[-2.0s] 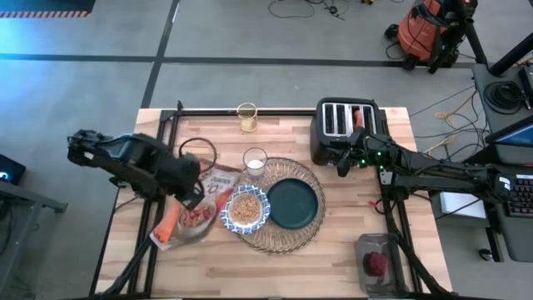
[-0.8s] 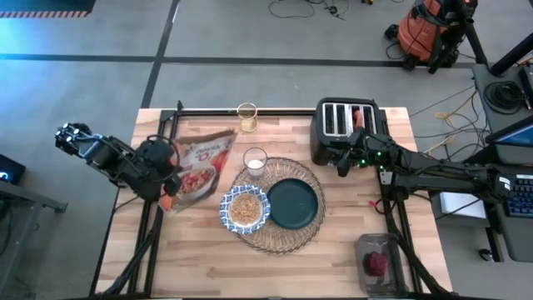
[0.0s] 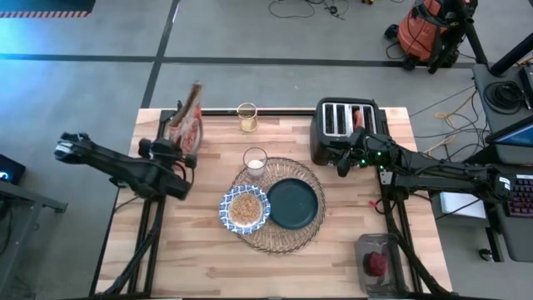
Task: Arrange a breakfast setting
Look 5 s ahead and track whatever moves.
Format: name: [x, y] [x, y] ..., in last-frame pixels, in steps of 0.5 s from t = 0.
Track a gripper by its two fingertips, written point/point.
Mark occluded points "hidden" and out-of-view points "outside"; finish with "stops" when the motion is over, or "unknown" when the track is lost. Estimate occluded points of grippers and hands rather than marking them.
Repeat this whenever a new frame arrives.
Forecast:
cereal bag: [186, 127] [180, 122] [177, 120] [177, 119] stops
left gripper: [177, 137]/[180, 138] [173, 136]/[176, 136] [171, 135]/[174, 135] [168, 132]/[177, 133] [163, 128]/[184, 129] [163, 120]/[186, 124] [177, 119]/[195, 133] [210, 132]/[221, 140] [227, 153]/[234, 160] [238, 171]/[241, 179] [239, 174]/[243, 183]

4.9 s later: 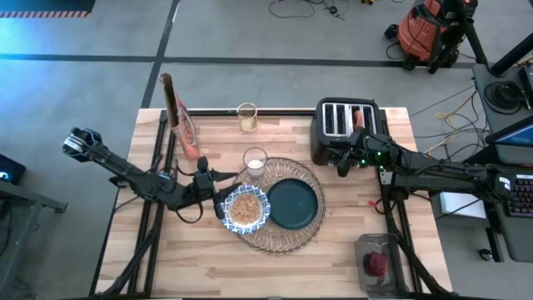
left gripper: [239, 173]/[242, 182] [241, 177]/[244, 187] [248, 187]/[250, 197] [257, 196]/[259, 206] [268, 201]/[270, 212] stops
right gripper: [326, 148]/[330, 141] [326, 148]/[330, 141] [326, 148]/[330, 141] [326, 148]/[329, 140] [323, 143]/[327, 136] [328, 137]/[331, 127] [336, 135]/[338, 122] [341, 131]/[346, 121] [347, 127]/[360, 124] stops

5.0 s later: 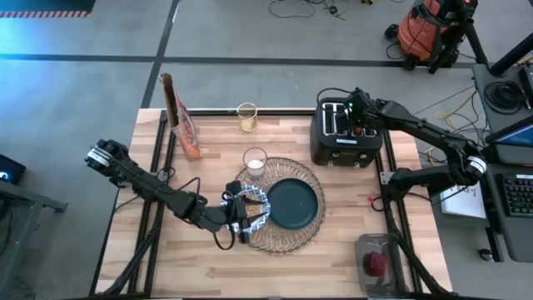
brown bagel: [357, 122] [357, 123] [357, 123] [357, 122] [343, 127] [319, 159] [304, 183] [293, 199] [290, 203] stops
right gripper: [350, 127]/[363, 125] [352, 126]/[361, 125] [353, 126]/[361, 125] [353, 122]/[361, 121] [343, 129]/[347, 124] [319, 161]/[321, 154] [303, 184]/[306, 178] [291, 201]/[295, 195] [288, 203]/[292, 197] stops

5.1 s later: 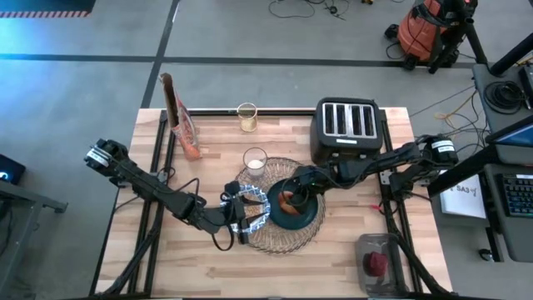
dark red fruit: [376, 264] [376, 264] [376, 264] hidden hidden hidden [380, 272] [384, 276] [386, 279] [386, 280] hidden
right gripper: [287, 203]/[291, 197] [287, 203]/[291, 197] [287, 207]/[284, 199] [307, 222]/[301, 212] [339, 245]/[334, 233] [371, 268]/[367, 254] [375, 272]/[369, 257] [377, 275]/[370, 259] [380, 277]/[371, 263] [384, 280]/[370, 268] [384, 278]/[366, 267]

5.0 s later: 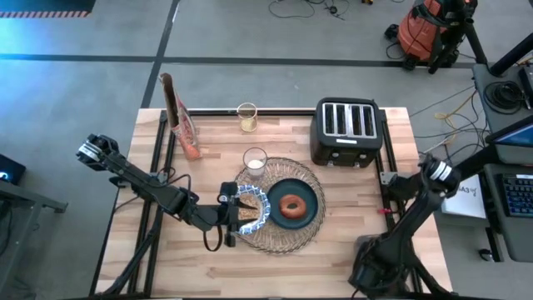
clear plastic container: [380, 267] [379, 266] [379, 265] [377, 264] [374, 261] [372, 261] stops
right gripper: [384, 278]/[366, 267] [382, 274]/[364, 261] [379, 271]/[362, 256] [377, 267]/[359, 251] [373, 264]/[354, 248] [370, 263]/[353, 247] [368, 262]/[352, 246] [366, 262]/[351, 245] [364, 260]/[352, 245] [363, 260]/[353, 245] [355, 252]/[355, 236]

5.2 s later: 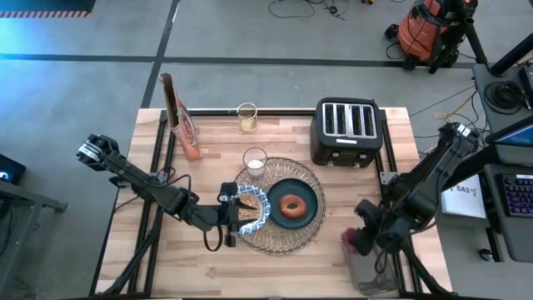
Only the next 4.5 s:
dark red fruit: [353, 241] [326, 191] [308, 173] [294, 166] [286, 165] stops
left gripper: [258, 209]/[258, 219] [259, 206]/[259, 217] [255, 196]/[258, 206] [254, 191]/[257, 201] stops
right gripper: [350, 247]/[356, 231] [323, 198]/[331, 184] [306, 180]/[313, 167] [294, 172]/[298, 159] [287, 171]/[287, 157] [284, 170]/[283, 155] [284, 170]/[281, 156] [286, 170]/[281, 155] [287, 171]/[276, 155] [291, 165]/[279, 152]

